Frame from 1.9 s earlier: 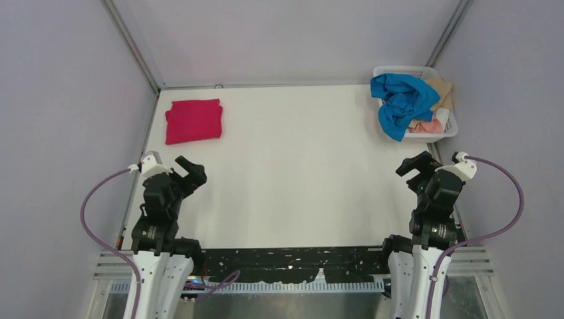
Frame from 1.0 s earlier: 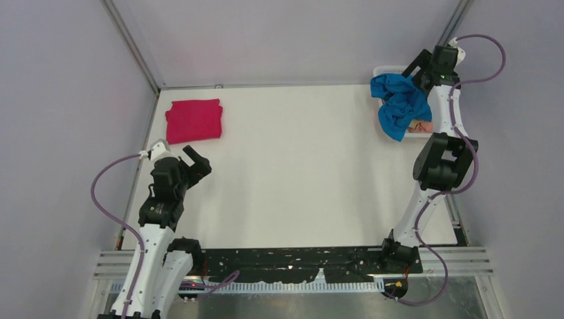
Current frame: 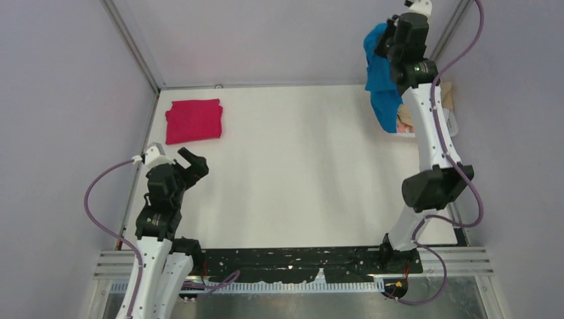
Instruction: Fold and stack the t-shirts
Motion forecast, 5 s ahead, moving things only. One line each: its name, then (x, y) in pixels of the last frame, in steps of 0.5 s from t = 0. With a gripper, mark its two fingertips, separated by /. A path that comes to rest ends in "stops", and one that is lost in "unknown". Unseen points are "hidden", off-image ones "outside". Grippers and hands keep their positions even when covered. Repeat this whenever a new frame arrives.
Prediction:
blue t-shirt: (384, 78) (287, 110) (281, 158) (285, 169) (285, 169) (286, 169) (286, 170) (285, 171) (285, 171) (285, 171) (288, 160)
robot's left gripper: (181, 173)/(203, 158) (179, 178)/(201, 164) (185, 186)/(205, 170) (208, 167)/(229, 153) (218, 163)/(240, 153) (225, 170)/(242, 162) (234, 169)/(235, 169) (234, 162)/(234, 162) (234, 166)/(235, 166) (234, 166)/(235, 165) (223, 142)/(224, 142)
robot's right gripper: (379, 38)/(381, 39) (308, 42)/(309, 41) (329, 149)/(354, 149) (339, 158)/(364, 160) (339, 159)/(364, 162) (341, 157)/(366, 161) (343, 160)/(368, 164) (328, 179)/(347, 183) (324, 172)/(338, 177) (326, 171)/(330, 172) (342, 147)/(342, 147)

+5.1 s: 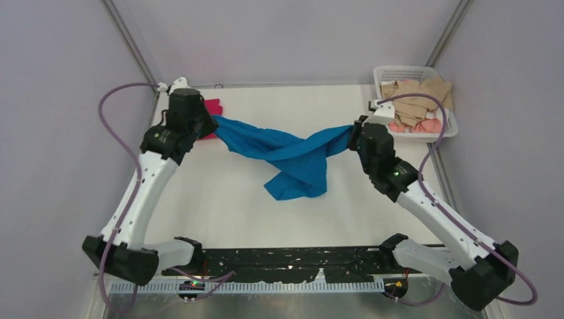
blue t-shirt: (289, 155) (298, 134) (287, 144) (277, 138) (274, 96) (275, 98) (283, 127) (288, 142) (290, 153) (291, 157) (292, 158)
robot's left gripper: (213, 122)/(214, 122) (146, 97)/(147, 97) (125, 85)/(126, 85) (177, 37)/(178, 37) (175, 3)/(176, 3) (216, 118)/(216, 118) (232, 166)/(233, 166) (228, 194)/(228, 193) (226, 217)/(227, 216) (207, 219)/(230, 205) (231, 193)/(255, 185)
robot's right gripper: (352, 128)/(352, 128) (399, 81)/(400, 81) (414, 61)/(415, 61) (378, 44)/(378, 44) (379, 0)/outside (354, 91)/(355, 91) (353, 149)/(354, 149) (370, 171)/(371, 171) (372, 191)/(372, 191) (366, 185)/(391, 194) (348, 173)/(371, 180)

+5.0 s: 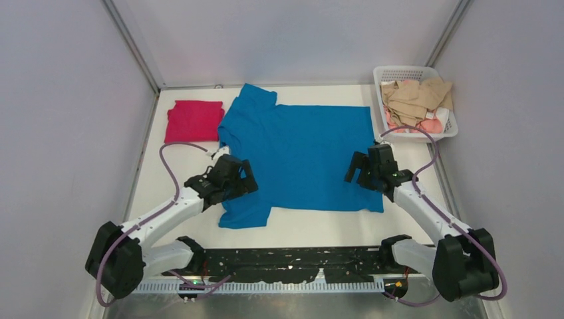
blue t-shirt: (293, 158) (293, 158) (293, 158) (293, 158) (293, 158) (292, 159) (292, 159) (292, 159) (291, 155) (291, 148) (293, 140)
robot's left gripper: (232, 193)/(255, 185) (232, 201)/(254, 192) (224, 206)/(246, 196) (222, 227)/(235, 219) (229, 224)/(233, 222) (232, 225)/(232, 225) (232, 224)/(232, 224) (231, 224)/(232, 223) (234, 203)/(234, 202) (231, 171)/(231, 171) (230, 152)/(231, 152)
robot's right gripper: (347, 177)/(369, 184) (352, 182)/(373, 193) (362, 176)/(384, 188) (373, 184)/(394, 199) (373, 187)/(394, 202) (375, 199)/(388, 212) (374, 204)/(382, 213) (378, 207)/(378, 208) (379, 189)/(379, 189) (376, 164)/(377, 165) (375, 147)/(375, 147)

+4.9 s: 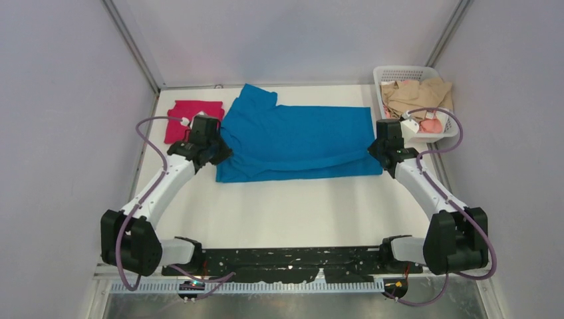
blue t-shirt: (293, 140) (293, 138) (293, 137) (293, 137) (293, 137) (293, 140) (293, 156) (292, 171) (289, 178) stops
robot's left gripper: (230, 154)/(230, 154) (229, 143)/(230, 143) (230, 138)/(232, 137) (214, 126)/(236, 113) (227, 166)/(249, 155) (224, 171)/(245, 159) (219, 194)/(240, 182) (214, 210)/(236, 198) (207, 218)/(230, 205) (218, 174)/(241, 163) (233, 128)/(256, 120)
robot's right gripper: (376, 149)/(376, 149) (374, 140)/(374, 140) (370, 138)/(370, 138) (359, 115)/(379, 127) (345, 146)/(366, 155) (349, 153)/(369, 162) (352, 170)/(372, 181) (353, 190)/(374, 203) (358, 198)/(379, 211) (335, 169)/(358, 176) (329, 149)/(352, 155)

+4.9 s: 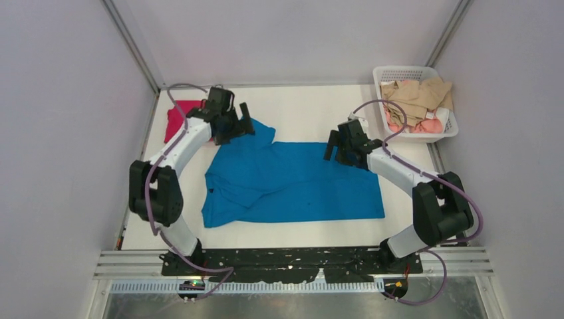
robot's left gripper: (231, 141)/(254, 133) (241, 104)/(261, 95) (243, 114)/(257, 98) (243, 119)/(259, 107) (244, 125)/(251, 121) (246, 128)/(247, 127) (245, 125)/(245, 125) (245, 127)/(246, 127) (247, 133)/(247, 133) stops
robot's right gripper: (328, 156)/(351, 162) (334, 144)/(356, 151) (337, 146)/(360, 153) (337, 147)/(360, 154) (337, 147)/(359, 153) (337, 147)/(360, 153) (345, 144)/(368, 152) (350, 131)/(371, 140) (358, 139)/(374, 147) (361, 144)/(374, 150) (366, 143)/(367, 143)

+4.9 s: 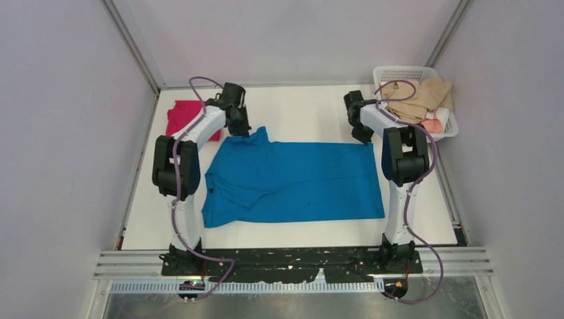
blue t-shirt: (289, 181) (290, 181) (293, 183) (294, 186) (294, 188) stops
robot's left gripper: (248, 135)/(249, 135) (247, 138)/(248, 138) (244, 154)/(245, 154) (239, 161)/(240, 161) (231, 161)/(231, 161) (230, 176)/(230, 176) (229, 194)/(231, 194) (224, 192)/(247, 187) (247, 196)/(269, 192) (231, 211)/(255, 208) (240, 195)/(263, 191)
robot's right gripper: (366, 143)/(367, 143) (365, 145)/(365, 145) (367, 150)/(367, 150) (370, 150)/(371, 150) (372, 145)/(372, 145) (373, 150)/(374, 150) (374, 158)/(377, 158) (368, 156)/(393, 164) (339, 157)/(362, 163) (336, 154)/(358, 160) (333, 155)/(354, 160)

